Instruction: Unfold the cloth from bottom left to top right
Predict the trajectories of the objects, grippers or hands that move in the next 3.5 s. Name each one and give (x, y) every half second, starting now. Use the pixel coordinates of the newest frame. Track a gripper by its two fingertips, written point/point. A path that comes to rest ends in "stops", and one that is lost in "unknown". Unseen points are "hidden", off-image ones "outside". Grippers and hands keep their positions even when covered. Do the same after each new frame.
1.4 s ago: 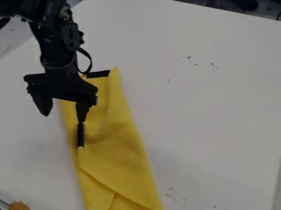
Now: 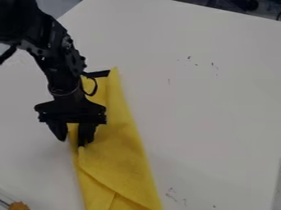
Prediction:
yellow cloth with black tape: (111, 147) (111, 145) (112, 144) (113, 142) (117, 137) (122, 136) (129, 136) (134, 136)
black robot gripper: (62, 141)/(90, 142) (86, 129)/(105, 130) (110, 118)/(121, 118) (134, 109)/(137, 109) (156, 111)/(159, 111) (169, 110)/(177, 109) (176, 107)/(193, 104) (181, 104)/(205, 100)

